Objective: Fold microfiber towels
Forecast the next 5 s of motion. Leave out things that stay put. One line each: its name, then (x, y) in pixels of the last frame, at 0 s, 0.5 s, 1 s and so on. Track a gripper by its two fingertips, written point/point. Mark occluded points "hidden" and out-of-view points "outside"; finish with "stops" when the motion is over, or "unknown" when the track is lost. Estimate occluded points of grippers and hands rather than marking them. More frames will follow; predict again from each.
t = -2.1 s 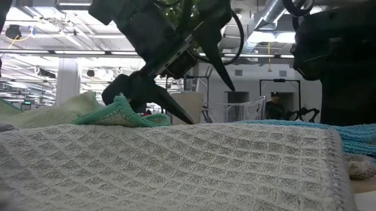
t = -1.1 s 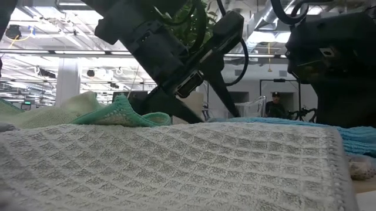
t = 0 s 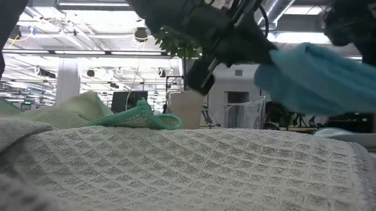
blue microfiber towel: (329, 81) (341, 74) (352, 99) (350, 105) (348, 112) (345, 118) (343, 122) (341, 125) (340, 127) stops
robot's left gripper: (283, 58)/(284, 58) (295, 57)/(295, 57) (322, 88)/(322, 88) (303, 105)/(303, 105) (302, 106)/(302, 106) (303, 114)/(303, 114) (304, 119)/(306, 117) (304, 127)/(320, 113) (295, 128)/(315, 106) (299, 88)/(320, 64) (306, 94)/(331, 71)
robot's right gripper: (364, 108)/(364, 108) (373, 85)/(374, 85) outside outside outside outside outside outside (375, 124)/outside outside (362, 100)/outside

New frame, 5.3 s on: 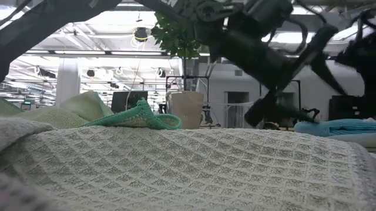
robot's left gripper: (320, 120)/(349, 96) (315, 109)/(340, 84) outside outside outside outside outside outside (65, 24)/outside (75, 13)/outside (77, 16)/outside
robot's right gripper: (366, 114)/outside outside outside (281, 55)/(283, 71) (328, 100)/(322, 106) (297, 116)/(299, 119) (328, 111)/(324, 117) (230, 70)/(240, 88) (137, 59)/(152, 72) (97, 88)/(117, 95) (113, 106)/(123, 108)

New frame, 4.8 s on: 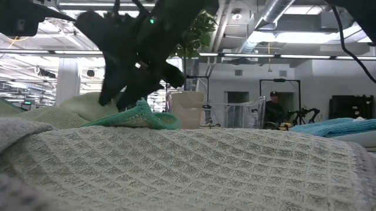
light green towel with teal trim: (82, 116) (108, 112) (187, 114) (232, 116) (232, 116) (232, 116) (233, 113) (239, 99) (244, 85) (244, 77) (236, 71)
robot's left gripper: (76, 15)/outside (79, 17)/outside (90, 38)/(102, 6) (174, 38)/(182, 5) (125, 86)/(130, 66) (48, 69)/(13, 34) (18, 74)/outside (16, 73)/outside (9, 114)/outside (30, 140)/outside outside
robot's right gripper: (103, 101)/(121, 106) (146, 80)/(147, 81) outside outside outside outside/(243, 41) (183, 89)/(191, 104) (226, 105)/(225, 106) outside outside outside

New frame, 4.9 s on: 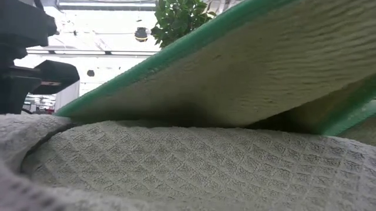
light green towel with teal trim: (241, 73) (214, 62) (167, 50) (193, 55) (199, 56) (186, 53) (183, 50) (185, 49) (187, 48) (189, 47) (196, 50)
robot's left gripper: (13, 160)/(5, 162) (29, 31)/(29, 31) outside outside outside outside outside outside outside outside outside

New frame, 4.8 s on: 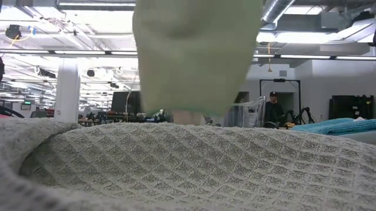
light green towel with teal trim: (194, 47) (200, 54) (199, 56) (192, 47) (197, 54) (214, 79) (235, 105) (215, 133) (203, 149) stops
robot's left gripper: outside outside outside outside outside outside outside outside (182, 49)/(182, 49) (174, 125)/(174, 125) (177, 141)/(177, 141)
robot's right gripper: outside outside outside outside outside outside outside outside (257, 32)/(258, 45) (222, 112)/(226, 115) (223, 144)/(225, 144)

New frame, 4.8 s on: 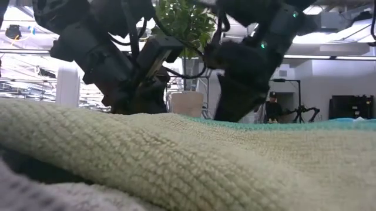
robot's left gripper: (176, 139)/(176, 139) (175, 142)/(175, 142) (175, 143)/(175, 143) (173, 145)/(173, 145) (173, 145)/(173, 145) (172, 146)/(172, 146) (170, 147)/(170, 147) (168, 129)/(168, 129) (182, 60)/(183, 60) (183, 115)/(191, 108) (186, 148)/(196, 149)
robot's right gripper: (215, 129)/(219, 131) (230, 127)/(231, 127) (240, 101)/(240, 103) (244, 107)/(244, 109) (237, 122)/(237, 124) (251, 111)/(251, 111) (290, 95)/(290, 95) (314, 97)/(314, 97) (282, 55)/(284, 64) (291, 95)/(293, 98) (294, 93)/(295, 96)

